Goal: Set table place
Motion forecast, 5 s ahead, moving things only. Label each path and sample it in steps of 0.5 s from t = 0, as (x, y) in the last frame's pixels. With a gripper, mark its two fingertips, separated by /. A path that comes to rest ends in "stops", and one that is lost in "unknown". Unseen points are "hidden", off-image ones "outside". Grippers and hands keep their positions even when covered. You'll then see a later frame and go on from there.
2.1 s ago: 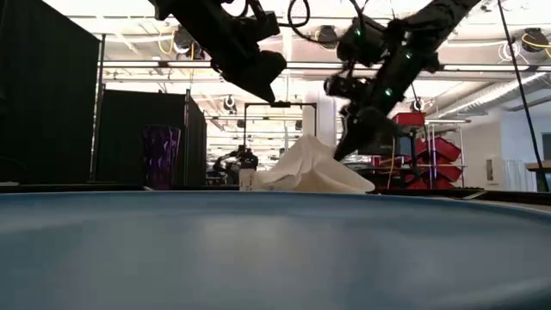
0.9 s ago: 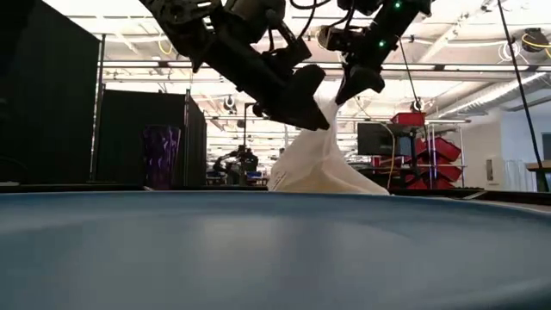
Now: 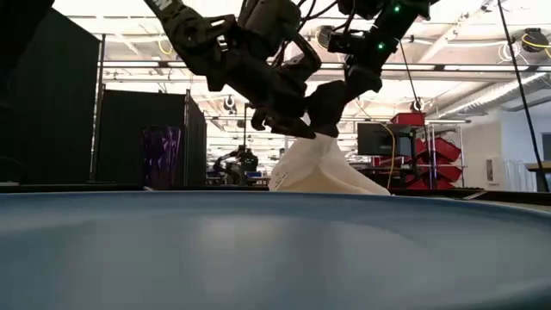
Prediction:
left gripper: (337, 137)/(315, 138) (337, 141)/(313, 143) (341, 141)/(317, 148) (333, 154)/(310, 158) (328, 162)/(304, 165) (331, 153)/(307, 158) (335, 145)/(309, 151) (336, 143)/(310, 150) (333, 152)/(309, 157) (334, 154)/(311, 159) (341, 151)/(322, 152)
right gripper: (337, 107)/(333, 104) (335, 106)/(332, 103) (332, 102)/(329, 100) (331, 101)/(327, 98) (330, 99)/(326, 96) (329, 99)/(326, 96) (328, 99)/(325, 96) (328, 99)/(325, 96) (328, 98)/(325, 95) (329, 100)/(325, 97) (333, 106)/(329, 103)

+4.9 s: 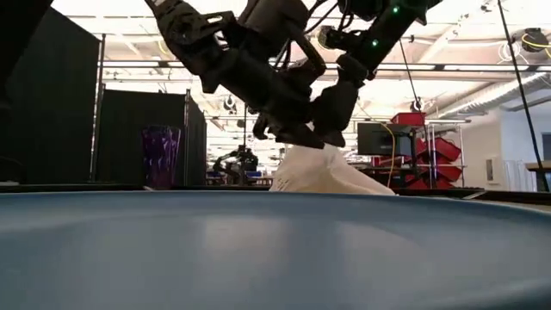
white cloth napkin: (323, 157) (323, 157) (323, 157) (323, 157) (323, 158) (323, 158) (324, 154) (319, 145) (306, 115) (294, 93) (265, 95)
left gripper: (344, 146)/(324, 148) (328, 168)/(317, 166) (330, 177)/(309, 177) (325, 186)/(308, 184) (322, 196)/(307, 192) (318, 195)/(313, 194) (317, 175)/(313, 173) (285, 120)/(281, 118) (258, 53)/(255, 52) (251, 9)/(247, 7) outside
right gripper: (332, 106)/(329, 103) (334, 107)/(331, 104) (335, 108)/(331, 105) (333, 108)/(330, 105) (332, 108)/(329, 105) (332, 108)/(329, 105) (331, 108)/(328, 105) (330, 89)/(326, 87) (326, 56)/(323, 53) (325, 7)/(321, 4) outside

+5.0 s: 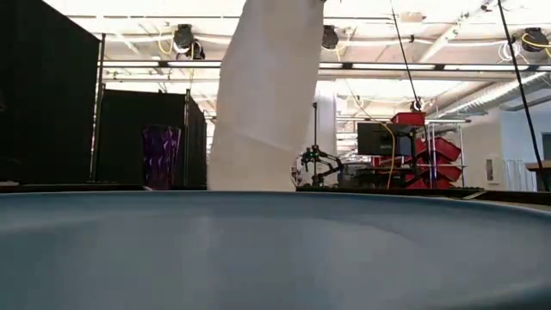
white cloth napkin: (265, 95) (287, 100) (272, 93) (278, 96) (283, 113) (271, 131) (279, 142) (287, 153) (291, 156) (292, 156) (295, 161)
left gripper: outside outside outside outside outside (241, 69)/(237, 69) (242, 96)/(239, 97) (244, 124)/(241, 124) (246, 133)/(243, 133) (246, 128)/(242, 129) (248, 125)/(246, 125)
right gripper: outside outside outside outside outside (317, 84)/(314, 82) (331, 99)/(328, 97) (346, 114)/(342, 113) (353, 118)/(350, 117) (363, 125)/(359, 124) (372, 137)/(367, 135)

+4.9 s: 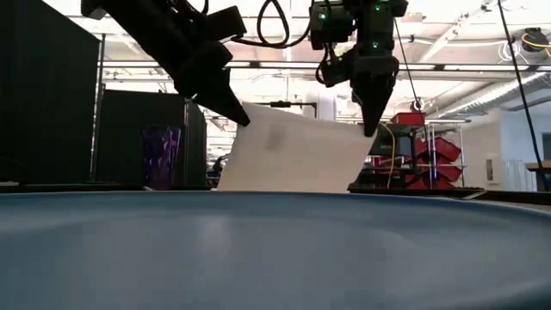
white cloth napkin: (292, 158) (306, 173) (288, 187) (285, 190) stops
left gripper: (249, 124)/(245, 125) (246, 130)/(250, 126) (246, 131)/(250, 127) (245, 138)/(248, 135) (263, 107)/(266, 104) (269, 94)/(275, 89) (270, 95)/(278, 89) (272, 107)/(280, 101) (276, 123)/(283, 117) stops
right gripper: (370, 137)/(366, 135) (377, 137)/(372, 135) (373, 137)/(368, 135) (342, 140)/(336, 138) (353, 114)/(348, 112) (370, 113)/(366, 109) (375, 132)/(370, 126) (377, 160)/(369, 154) (381, 188)/(369, 183) (380, 194)/(369, 189) (379, 195)/(371, 191)

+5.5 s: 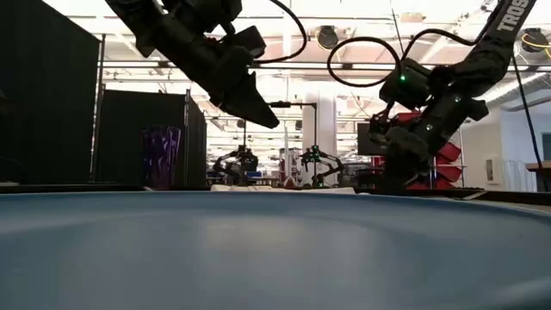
white cloth napkin: (285, 190) (289, 190) (296, 190) (290, 191) (290, 191) (290, 191) (290, 191) (290, 191) (290, 191) (290, 191) (284, 187)
left gripper: (272, 128)/(279, 123) (272, 128)/(279, 123) (272, 128)/(279, 123) (267, 133)/(274, 128) (241, 159)/(245, 156) (243, 176)/(251, 172) (242, 190)/(253, 186) (241, 198)/(253, 193) (246, 199)/(257, 194) (252, 198)/(257, 194) (265, 189)/(271, 185)
right gripper: (377, 195)/(373, 193) (380, 193)/(375, 190) (379, 187)/(374, 184) (378, 193)/(371, 189) (363, 183)/(357, 177) (363, 183)/(357, 177) (363, 183)/(357, 177) (361, 181)/(356, 175) stops

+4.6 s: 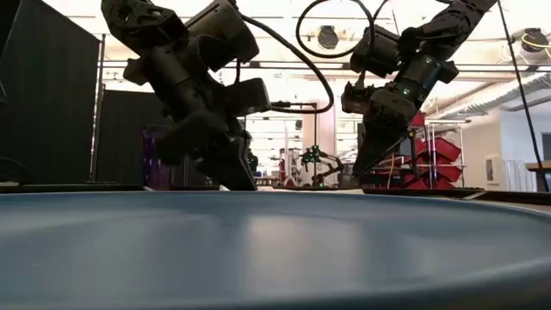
left gripper: (253, 197)/(257, 194) (268, 187)/(274, 183) (256, 193)/(261, 189) (263, 187)/(269, 184) (267, 184)/(275, 179) (266, 198)/(275, 192) (262, 199)/(273, 193) (261, 200)/(272, 194) (260, 201)/(271, 194) (262, 198)/(270, 193) (265, 195)/(270, 191)

